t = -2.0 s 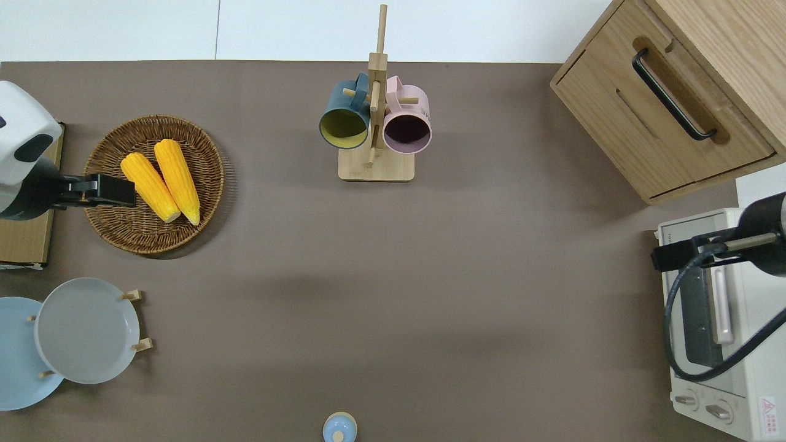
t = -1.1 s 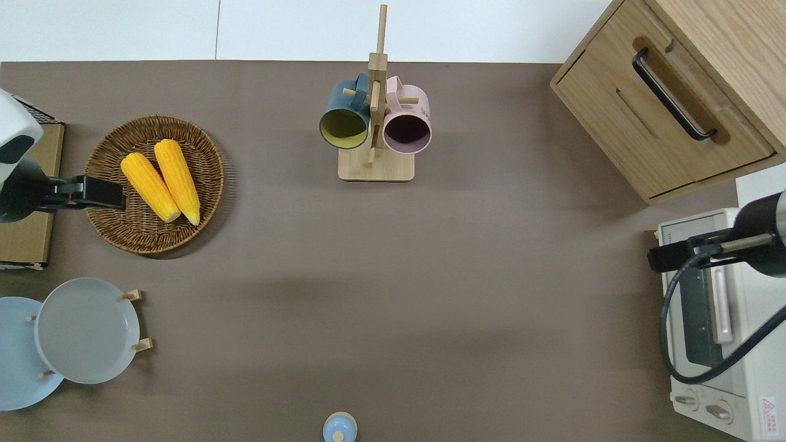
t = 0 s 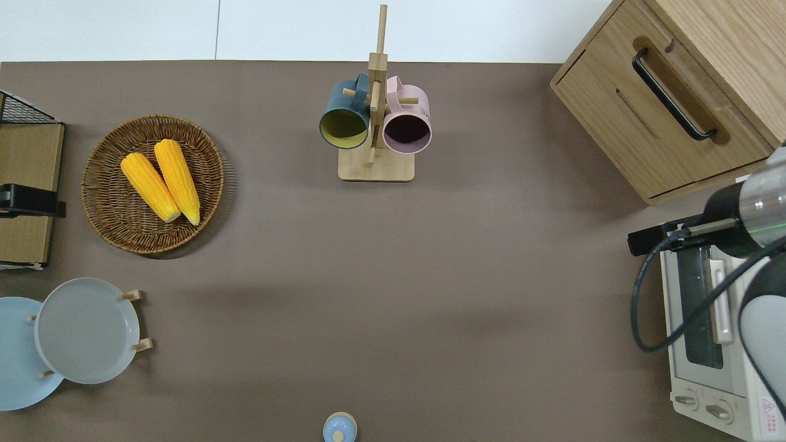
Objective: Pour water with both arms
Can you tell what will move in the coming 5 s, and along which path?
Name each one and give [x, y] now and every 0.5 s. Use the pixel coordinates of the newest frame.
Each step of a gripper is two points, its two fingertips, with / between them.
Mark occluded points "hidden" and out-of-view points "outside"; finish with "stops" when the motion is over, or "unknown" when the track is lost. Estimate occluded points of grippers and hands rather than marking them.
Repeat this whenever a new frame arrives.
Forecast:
right gripper: [629, 239]/[632, 250] [491, 221]/[495, 230] [435, 223]/[438, 232] [424, 202]/[429, 212] [414, 180]/[419, 191] [404, 159]/[410, 171] [407, 148]/[414, 162] [401, 141]/[408, 155] [402, 138]/[409, 152] [407, 136]/[413, 151] [412, 134]/[418, 149]

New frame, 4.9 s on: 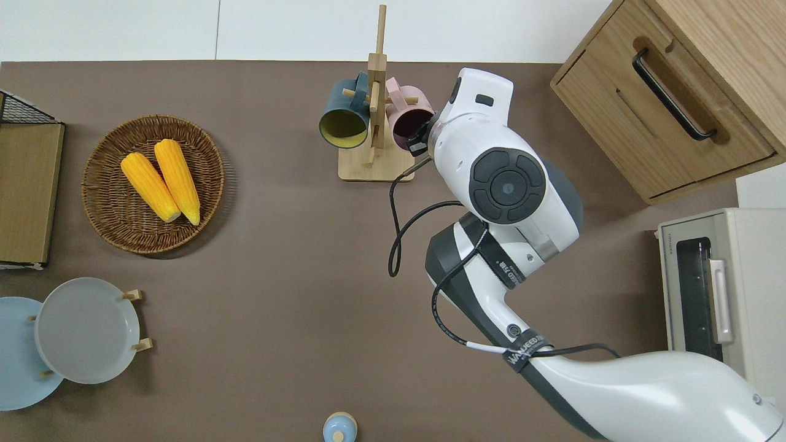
pink mug: [410, 117] [417, 111] [433, 104] [445, 102] [483, 104] [502, 159] [503, 213] [436, 282] [388, 307] [314, 294] [292, 284]
white and clear water bottle: hidden hidden hidden hidden hidden hidden hidden [5, 205] [9, 210] [46, 201] [65, 200]
left gripper: outside outside outside outside outside outside outside outside [4, 180]/[4, 209] [73, 196]/[70, 218] [104, 205]/[100, 225]
right gripper: [410, 135]/[416, 150] [417, 129]/[423, 145] [434, 125]/[440, 140] [446, 122]/[452, 138] [486, 125]/[494, 140] [502, 171]/[508, 187] [500, 218]/[505, 233] [429, 277]/[433, 287] [379, 299]/[381, 308] [304, 284]/[305, 295] [281, 275]/[282, 287]

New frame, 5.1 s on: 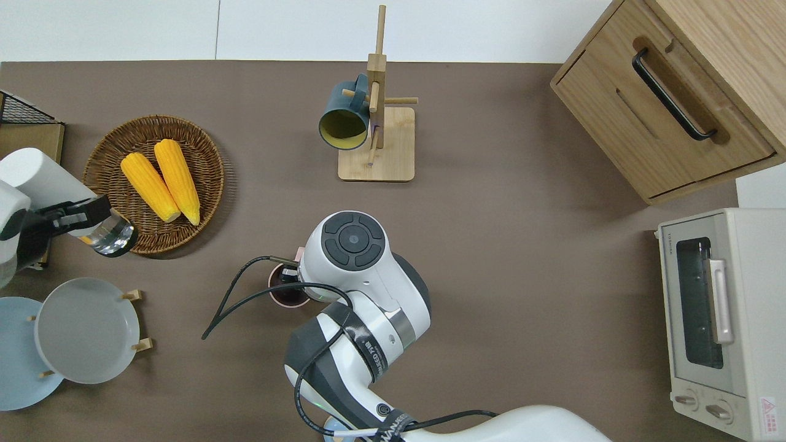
white and clear water bottle: [69, 200] [105, 225] [141, 250] [193, 283] [235, 304] [248, 310] [261, 316] [264, 320] [268, 323] stops
left gripper: [108, 206]/[103, 226] [143, 233]/[132, 253] [178, 259]/[161, 279] [227, 296]/[204, 311] [267, 319]/[240, 330] [279, 325]/[251, 334] [290, 326]/[260, 335] [294, 329]/[264, 335] [298, 329]/[268, 333] stops
right gripper: [280, 274]/[281, 286] [308, 249]/[311, 263] [335, 225]/[342, 240] [461, 213]/[466, 227] [636, 222]/[637, 235] [671, 230]/[671, 245] [686, 246]/[687, 260] [678, 248]/[680, 263] stops

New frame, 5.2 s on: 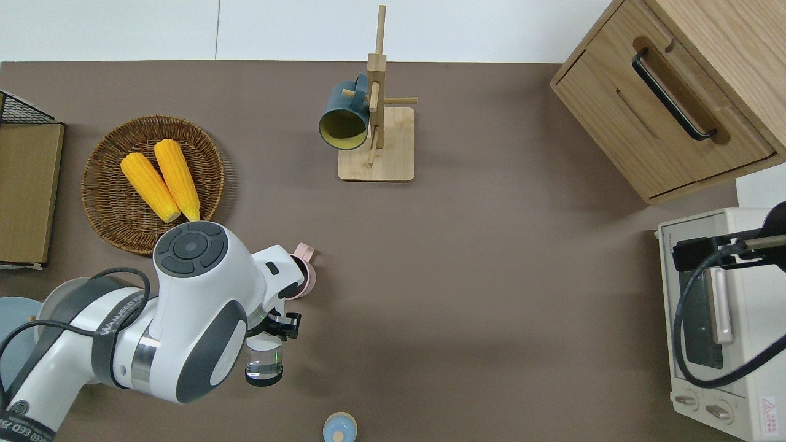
white and clear water bottle: [268, 329] [267, 331] [267, 329] [265, 330] [264, 330] [265, 327] [264, 326] [263, 320] [251, 310] [215, 286] [121, 237]
left gripper: [300, 325]/[270, 330] [299, 328]/[270, 331] [300, 324]/[270, 329] [299, 324]/[270, 329] [297, 324]/[269, 329] [297, 321]/[269, 327] [295, 322]/[268, 328] [295, 324]/[267, 330] [282, 314]/[255, 322] [246, 288]/[223, 300] [152, 237]/[139, 254]

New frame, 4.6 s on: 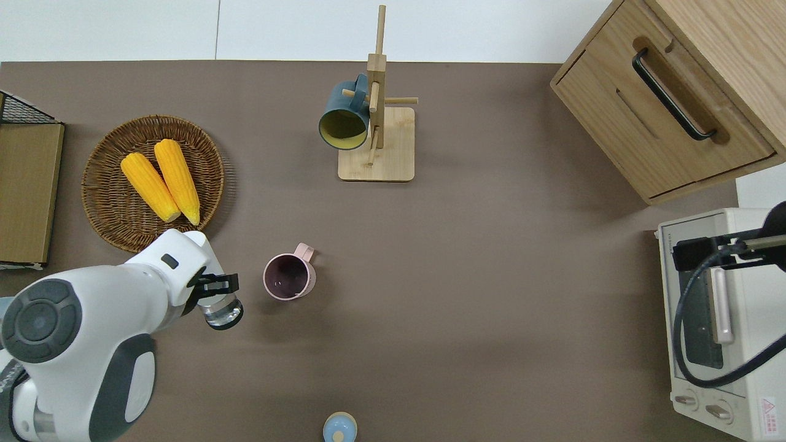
white and clear water bottle: [206, 280] [100, 226] [24, 189] [9, 183] hidden hidden hidden hidden hidden hidden hidden
left gripper: [237, 282]/[215, 295] [131, 226]/[120, 244] [43, 176]/[39, 201] [10, 156]/[7, 184] outside outside outside outside outside outside outside

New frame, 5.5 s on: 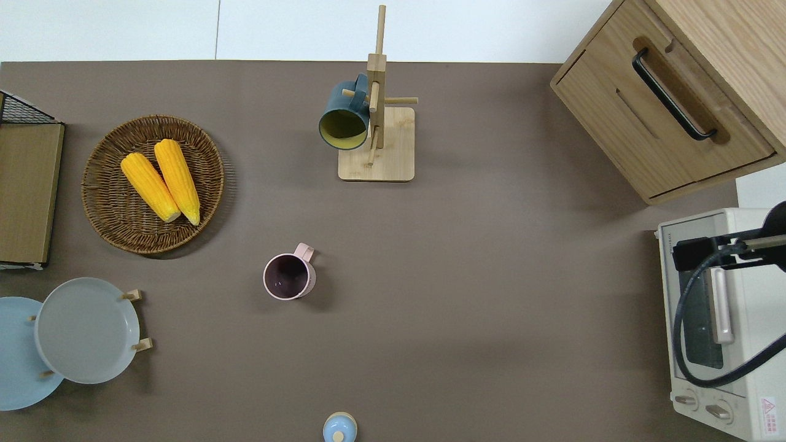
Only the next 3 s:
left gripper: outside outside outside outside outside [36, 211]/[43, 220] [100, 229]/[104, 237]

